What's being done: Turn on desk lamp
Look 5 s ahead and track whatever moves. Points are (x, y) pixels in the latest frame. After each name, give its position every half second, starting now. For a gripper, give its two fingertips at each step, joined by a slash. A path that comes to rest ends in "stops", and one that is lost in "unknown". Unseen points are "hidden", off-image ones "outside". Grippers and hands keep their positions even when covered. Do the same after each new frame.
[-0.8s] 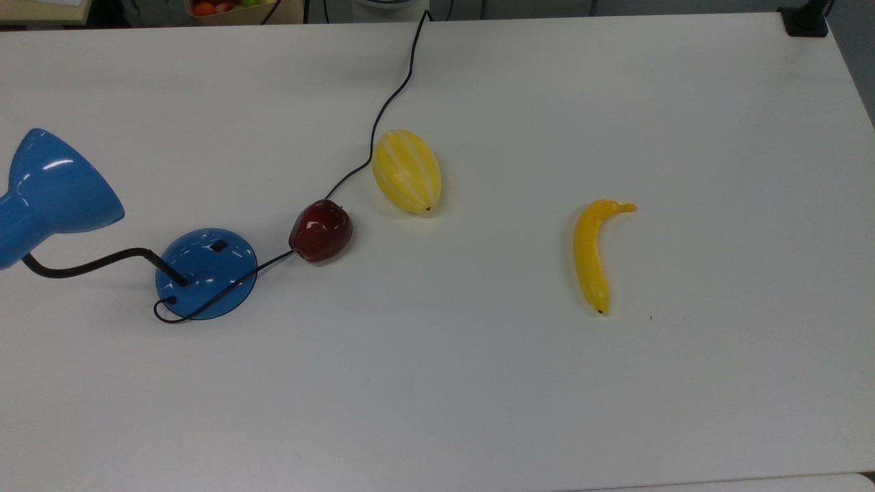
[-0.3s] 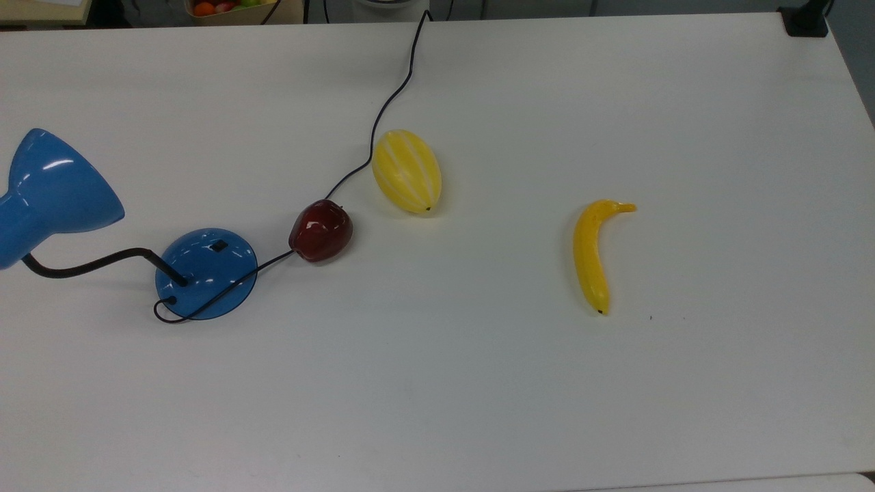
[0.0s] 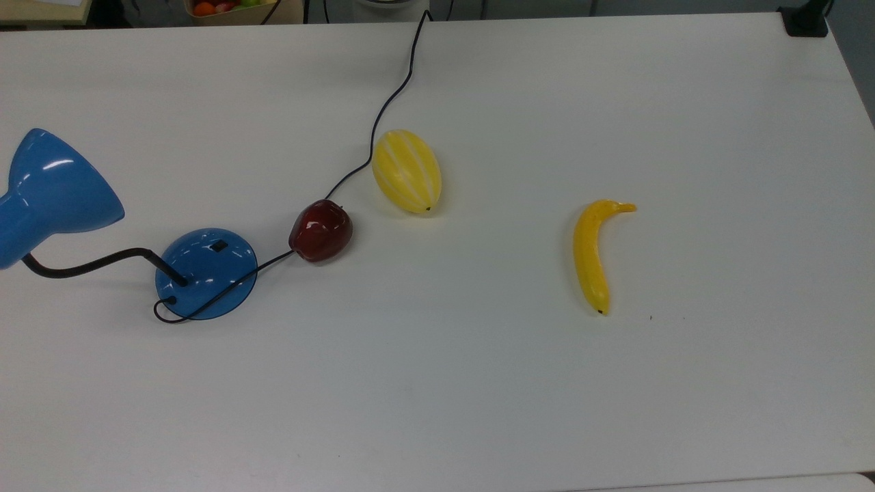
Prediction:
gripper: outside outside outside (269, 2)/(269, 2) (232, 64)/(233, 64) (195, 134)/(196, 134) (192, 189)/(192, 189) (192, 222)/(193, 222) (207, 233)/(207, 233) (215, 253)/(216, 253) (217, 255)/(217, 255)

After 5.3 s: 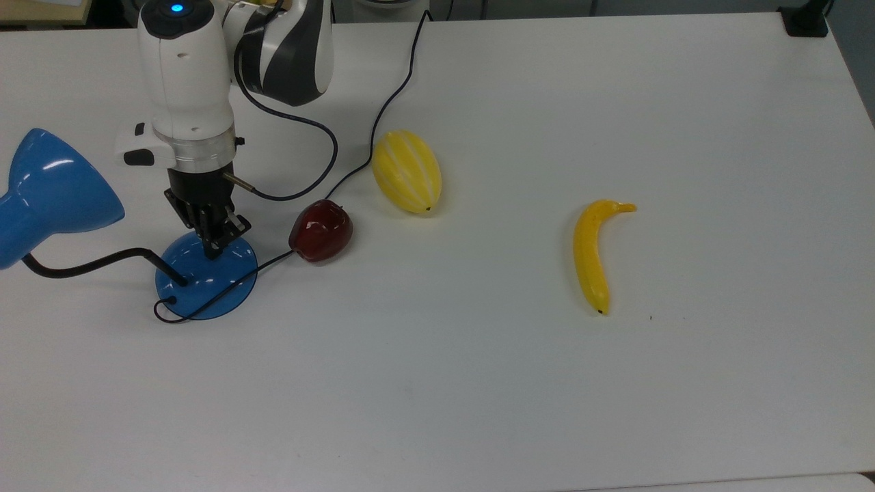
gripper: (216, 256)/(216, 256) (215, 256)/(216, 256) (215, 253)/(215, 253) (217, 247)/(217, 247) (217, 244)/(217, 245) (217, 244)/(217, 244) (217, 244)/(217, 244) (216, 246)/(217, 246) (216, 246)/(217, 246) (218, 210)/(218, 210) (287, 106)/(287, 106)

